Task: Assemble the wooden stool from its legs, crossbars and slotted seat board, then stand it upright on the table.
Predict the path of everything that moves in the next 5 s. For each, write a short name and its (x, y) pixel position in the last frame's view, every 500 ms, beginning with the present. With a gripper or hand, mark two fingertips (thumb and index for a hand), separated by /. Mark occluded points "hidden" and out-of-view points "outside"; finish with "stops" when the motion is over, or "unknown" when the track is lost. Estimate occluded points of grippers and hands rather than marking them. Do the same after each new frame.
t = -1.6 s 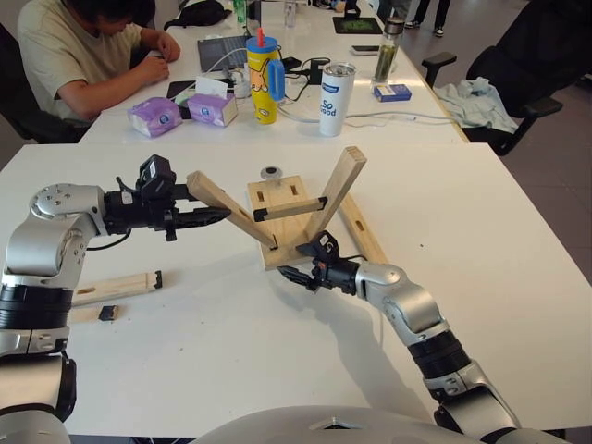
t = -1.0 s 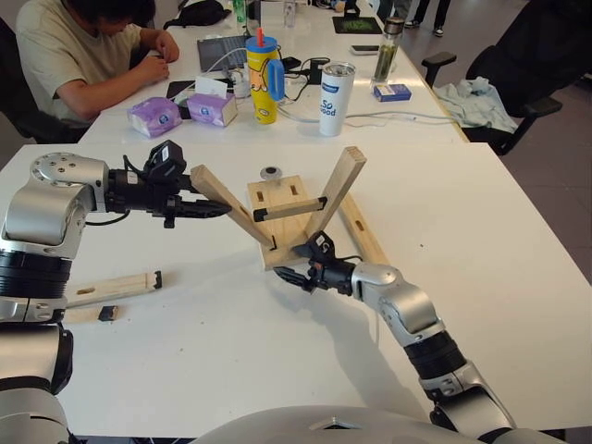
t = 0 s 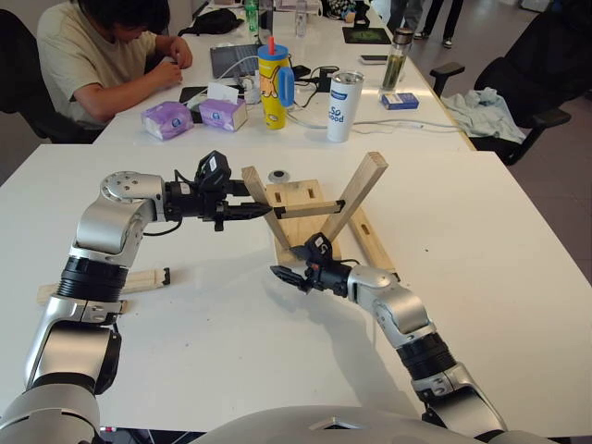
slotted wooden seat board: (302, 221) (305, 221) (305, 221) (302, 219) (301, 220) (295, 220) (282, 218) (280, 218) (278, 219) (272, 234) (263, 256)
wooden stool leg: (266, 208) (270, 208) (272, 208) (269, 209) (269, 209) (260, 208) (235, 202) (232, 202) (230, 203) (215, 203) (193, 203)
wooden stool leg: (353, 199) (354, 197) (355, 194) (355, 191) (353, 191) (344, 193) (326, 197) (322, 197) (319, 200) (290, 222) (243, 257)
black-tipped wooden crossbar: (309, 209) (311, 208) (312, 206) (311, 205) (310, 206) (301, 206) (280, 206) (277, 207) (274, 208) (252, 217) (217, 230)
wooden stool leg: (104, 286) (102, 287) (99, 289) (95, 290) (94, 291) (92, 294) (96, 290) stops
black-tipped wooden crossbar: (87, 310) (85, 311) (82, 314) (77, 316) (76, 317) (75, 320) (78, 315) stops
left gripper: (273, 208)/(263, 190) (276, 209)/(267, 190) (276, 216)/(267, 195) (280, 143)/(257, 127) (267, 0)/(216, 0) (199, 37)/(141, 37) (198, 182)/(146, 186) (182, 179)/(130, 187) (178, 192)/(126, 195) (194, 249)/(157, 239) (222, 336)/(211, 307)
right gripper: (270, 267)/(289, 249) (290, 252)/(302, 241) (303, 241)/(310, 236) (293, 243)/(300, 241) (292, 244)/(299, 241) (283, 245)/(291, 241) (286, 237)/(293, 234) (378, 209)/(384, 206) (356, 206)/(363, 204) (318, 218)/(324, 215) (267, 238)/(274, 234)
hand on the left: (173, 60)/(180, 68) (170, 65)/(177, 73) (165, 66)/(173, 74) (159, 60)/(166, 68) outside outside (163, 56)/(170, 63) stops
hand on the right: (177, 60)/(182, 68) (174, 63)/(179, 70) (169, 63)/(174, 70) (162, 57)/(167, 64) outside outside (164, 53)/(171, 61) (162, 54)/(168, 62) (162, 54)/(168, 62) (164, 53)/(170, 61) (167, 51)/(172, 59)

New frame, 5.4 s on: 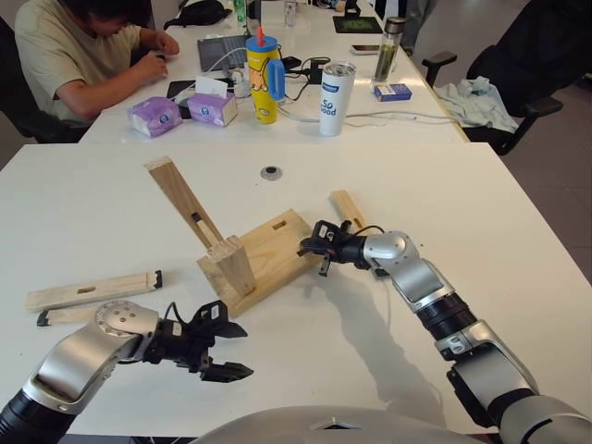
slotted wooden seat board: (259, 261) (286, 252) (291, 244) stops
wooden stool leg: (187, 203) (252, 169) (302, 156) (306, 154) (315, 159) (319, 160) stops
wooden stool leg: (233, 265) (215, 218) (235, 177) (238, 171) (242, 168) stops
black-tipped wooden crossbar: (208, 233) (238, 198) (270, 170) (275, 168) (279, 169) stops
wooden stool leg: (94, 290) (96, 290) (98, 288) (97, 289) (95, 290) (96, 289) (96, 289) (95, 287) (97, 281) (115, 265) (165, 250)
black-tipped wooden crossbar: (77, 315) (80, 314) (80, 313) (80, 313) (77, 315) (78, 314) (79, 314) (76, 313) (71, 306) (77, 282) (140, 252)
left gripper: (253, 372)/(248, 335) (253, 292)/(228, 267) (258, 248)/(219, 232) (258, 241)/(218, 228) (238, 225)/(198, 214) (148, 261)/(98, 267) (117, 297)/(69, 306) (113, 297)/(73, 304) (93, 292)/(64, 297) (86, 277)/(67, 279) (148, 248)/(131, 247)
right gripper: (300, 244)/(303, 240) (300, 270)/(304, 265) (297, 224)/(303, 220) (337, 241)/(342, 238) (334, 252)/(338, 248) (343, 239)/(349, 236) (345, 241)/(352, 238) (340, 243)/(346, 240) (337, 241)/(343, 238) (334, 238)/(340, 236) (333, 233)/(338, 230)

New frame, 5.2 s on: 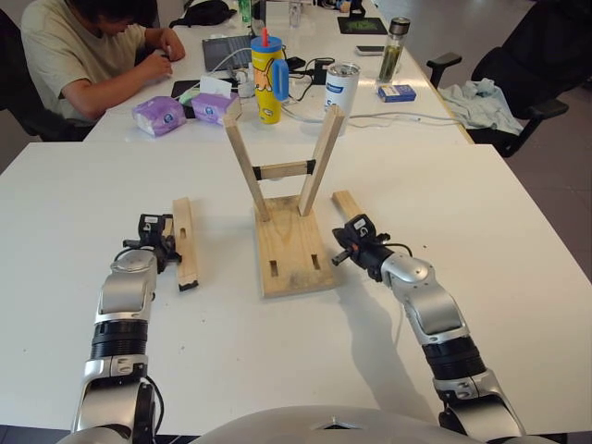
wooden stool leg: (185, 243) (223, 244) stops
black-tipped wooden crossbar: (165, 240) (205, 240) (203, 206) (236, 205) (269, 203) (310, 200) (359, 196) (385, 197) (375, 201) (371, 203) (369, 204)
left gripper: (172, 236)/(157, 235) (212, 237)/(197, 234) (214, 207)/(197, 198) (247, 207)/(231, 196) (281, 206)/(265, 194) (297, 203)/(278, 190) (288, 195)/(259, 180) (285, 190)/(248, 174) stops
right gripper: (332, 230)/(338, 228) (333, 220)/(339, 217) (312, 204)/(317, 203) (310, 191)/(316, 187) (307, 177)/(314, 172) (326, 169)/(333, 163) (375, 168)/(383, 162) (399, 170)/(407, 165) (385, 176)/(393, 170) (375, 180)/(383, 175) (375, 150)/(387, 145)

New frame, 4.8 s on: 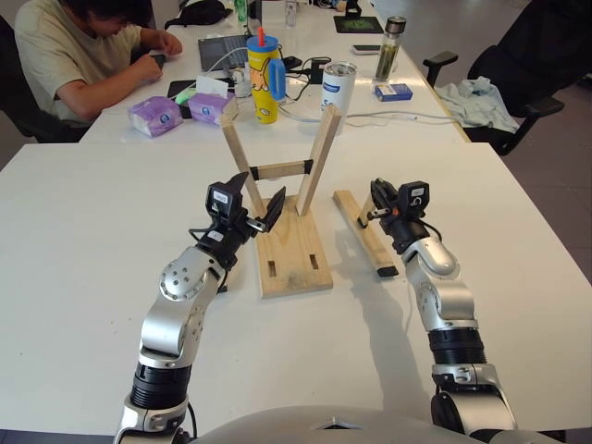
slotted wooden seat board: (291, 244) (291, 244) (291, 244) (291, 244) (291, 244) (291, 244) (291, 244) (282, 229) stops
wooden stool leg: (317, 160) (317, 160) (317, 160) (317, 160) (317, 160) (317, 160) (317, 160) (314, 150) stops
wooden stool leg: (243, 167) (243, 167) (243, 167) (243, 167) (243, 167) (243, 167) (243, 167) (243, 152) stops
black-tipped wooden crossbar: (280, 169) (280, 169) (280, 169) (280, 169) (280, 169) (280, 169) (280, 169) (278, 156) stops
wooden stool leg: (365, 232) (365, 232) (364, 232) (364, 232) (364, 232) (364, 232) (362, 230) (382, 167) (352, 96) (306, 158) (302, 184)
black-tipped wooden crossbar: (369, 204) (368, 204) (368, 203) (367, 203) (367, 203) (366, 203) (365, 203) (411, 143) (431, 80) (384, 117) (370, 138)
left gripper: (285, 186)/(249, 171) (284, 185)/(248, 170) (282, 183)/(246, 169) (287, 195)/(252, 177) (298, 219)/(265, 194) (312, 291)/(301, 253) (297, 294)/(293, 260) (295, 259)/(279, 225) (302, 197)/(274, 174) (279, 131)/(264, 132) (290, 142)/(276, 142)
right gripper: (371, 183)/(379, 179) (381, 100)/(398, 96) (369, 112)/(388, 109) (356, 175)/(376, 169) (352, 230)/(377, 219) (352, 241)/(381, 227) (354, 247)/(376, 238) (374, 189)/(397, 188) (364, 151)/(381, 150) (344, 210)/(356, 196) (339, 230)/(345, 212)
hand on the left: (152, 56)/(161, 68) (156, 56)/(165, 69) (161, 59)/(169, 73) (163, 61)/(171, 75) (164, 61)/(171, 74) (155, 53)/(165, 62) (159, 55)/(166, 66) stops
hand on the right: (166, 49)/(171, 55) (164, 47)/(170, 53) (142, 25)/(142, 22) (124, 10)/(121, 2) (119, 9)/(115, 1) (158, 50)/(165, 58) (163, 53)/(168, 59) stops

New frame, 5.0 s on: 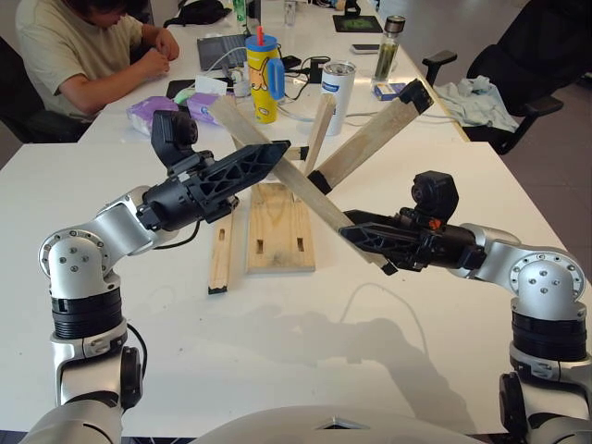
slotted wooden seat board: (280, 226) (280, 226) (282, 225) (286, 222) (290, 219) stops
wooden stool leg: (314, 148) (314, 148) (313, 146) (311, 142) (309, 138) stops
wooden stool leg: (302, 184) (270, 196) (251, 202) (251, 200) (251, 198) (253, 198) (257, 202) (262, 205) (262, 204) (261, 201) (264, 207)
black-tipped wooden crossbar: (370, 138) (332, 161) (307, 175) (301, 177) (296, 179) (294, 182) (299, 189) (304, 195) (304, 196) (302, 194) (306, 201)
left gripper: (290, 142)/(276, 142) (260, 158)/(248, 156) (244, 170)/(232, 165) (249, 176)/(235, 167) (254, 181)/(238, 168) (260, 188)/(242, 171) (266, 196)/(249, 176) (272, 204)/(255, 181) (258, 206)/(237, 180) (246, 197)/(218, 168) (296, 165)/(259, 134)
right gripper: (339, 230)/(345, 212) (328, 243)/(335, 226) (322, 252)/(330, 234) (322, 255)/(333, 235) (322, 258)/(335, 236) (318, 260)/(333, 237) (307, 259)/(323, 238) (297, 258)/(313, 239) (291, 257)/(307, 239) (289, 256)/(304, 238) (286, 257)/(302, 239)

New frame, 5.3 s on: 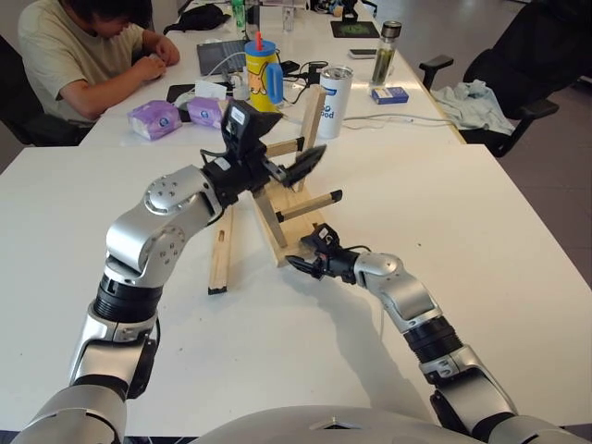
slotted wooden seat board: (290, 218) (292, 218) (293, 217) (284, 221) (278, 224) stops
wooden stool leg: (307, 138) (312, 136) (312, 136) (315, 143) (316, 147) stops
wooden stool leg: (266, 211) (270, 210) (270, 210) (245, 210) (228, 210) stops
wooden stool leg: (221, 245) (221, 245) (221, 245) (221, 245) (215, 246) (193, 218) (225, 111) (350, 60) (411, 168) (399, 226) (398, 228)
black-tipped wooden crossbar: (309, 205) (312, 205) (312, 205) (291, 212) (276, 216) stops
left gripper: (327, 145)/(283, 114) (211, 167)/(151, 164) (219, 228)/(166, 228) (235, 259)/(192, 256) (224, 262)/(194, 259) (199, 238)/(178, 236) (234, 147)/(202, 138) (336, 125)/(298, 104) (356, 243)/(332, 220) (345, 282)/(327, 254) (343, 282)/(326, 254)
right gripper: (285, 257)/(301, 240) (286, 259)/(302, 243) (319, 253)/(335, 238) (314, 271)/(327, 251) (311, 269)/(324, 250) (329, 236)/(347, 223) (343, 207)/(363, 198) (373, 207)/(377, 196) (430, 202)/(402, 192) (452, 184)/(412, 180) (444, 187)/(417, 183)

